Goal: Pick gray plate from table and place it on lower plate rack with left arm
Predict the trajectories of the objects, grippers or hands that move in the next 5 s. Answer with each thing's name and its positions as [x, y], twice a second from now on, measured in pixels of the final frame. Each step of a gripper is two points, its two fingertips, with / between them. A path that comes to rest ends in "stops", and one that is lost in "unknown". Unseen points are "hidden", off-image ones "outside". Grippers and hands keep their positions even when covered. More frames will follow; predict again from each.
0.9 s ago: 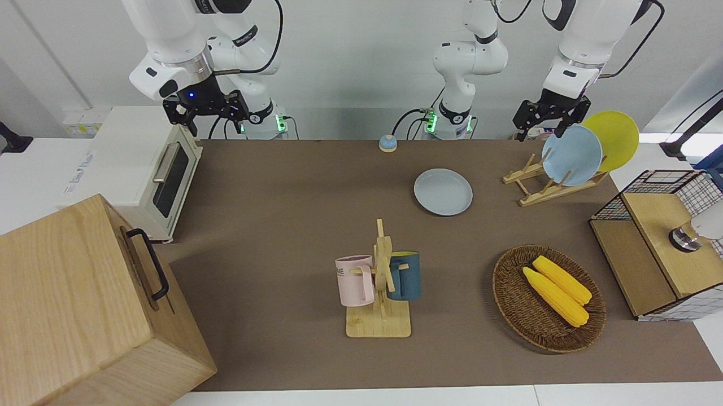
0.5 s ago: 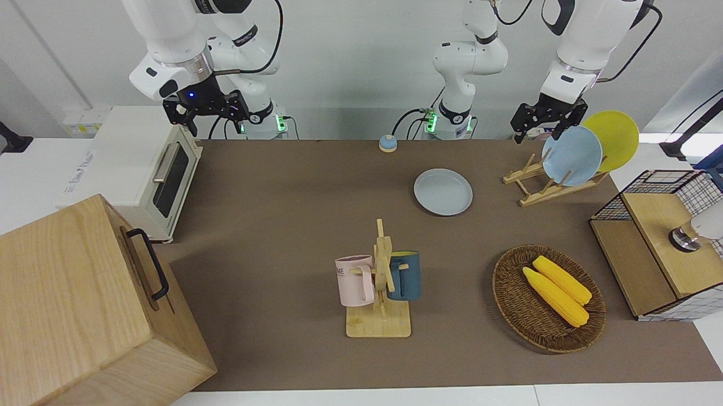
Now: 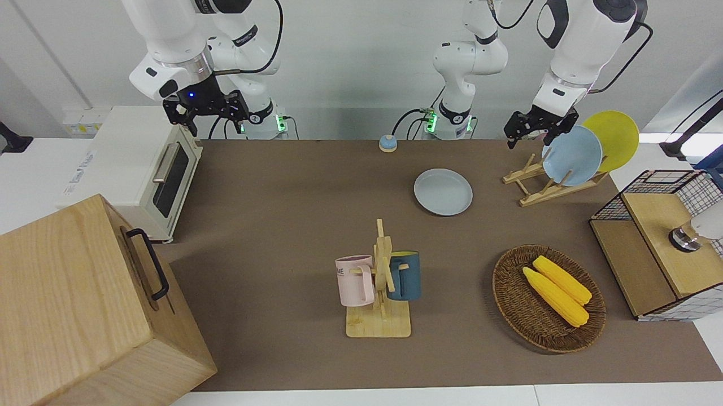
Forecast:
gray plate: [443, 192] [443, 192] [443, 192] [443, 192] [443, 192] [443, 192] [443, 193] [444, 194] [446, 198] [462, 197] [490, 185]
right gripper: [511, 148]/[546, 145] [497, 164]/[530, 161] [483, 173]/[506, 171] [469, 183]/[483, 181] [457, 191]/[462, 190] [459, 192]/[463, 190] [461, 191]/[465, 191] [463, 189]/[466, 192] [466, 188]/[470, 194] [483, 181]/[488, 188] [510, 166]/[515, 173]

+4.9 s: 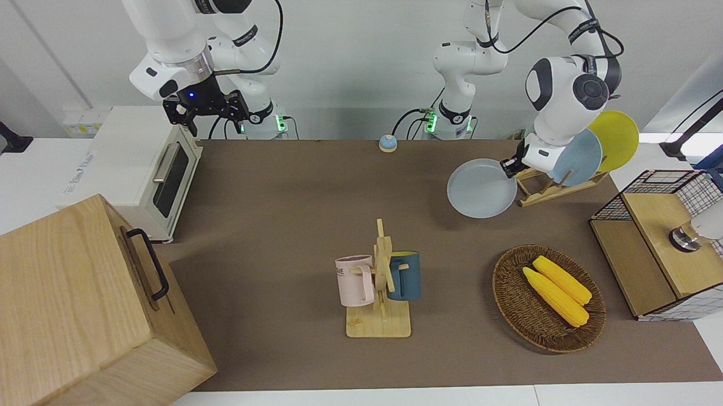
gray plate: [481, 188] [513, 178] [544, 167] [551, 162] [542, 161] [537, 166] stops
right gripper: [504, 169]/[509, 177] [526, 156]/[532, 162] [548, 142]/[554, 146] [553, 138]/[558, 139] [545, 139]/[551, 139] [541, 145]/[547, 144] [538, 151]/[545, 149] [535, 152]/[549, 150] [531, 151]/[551, 150] [529, 151]/[555, 141] [529, 150]/[561, 136]

